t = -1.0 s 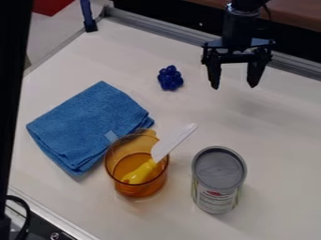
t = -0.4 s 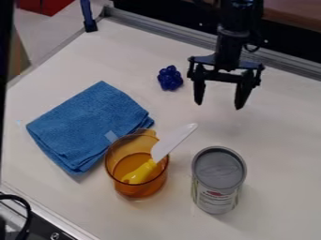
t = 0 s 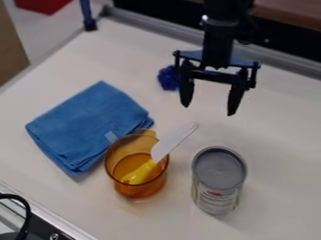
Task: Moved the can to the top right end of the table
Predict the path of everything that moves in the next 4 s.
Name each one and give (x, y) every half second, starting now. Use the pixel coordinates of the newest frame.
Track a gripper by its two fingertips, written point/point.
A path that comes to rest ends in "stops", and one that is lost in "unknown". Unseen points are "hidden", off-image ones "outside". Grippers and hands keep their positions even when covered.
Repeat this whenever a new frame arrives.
silver tin can: (218, 180) (218, 180) (218, 180) (218, 177) (226, 160) (248, 136) (256, 120) (261, 106) (266, 92)
black robot gripper: (186, 107)/(230, 115) (171, 154)/(214, 174) (164, 198)/(207, 223) (180, 199)/(224, 216) (195, 184)/(239, 196) (223, 161)/(266, 170) (231, 145)/(273, 151) (234, 131)/(276, 134) (238, 117)/(279, 117)

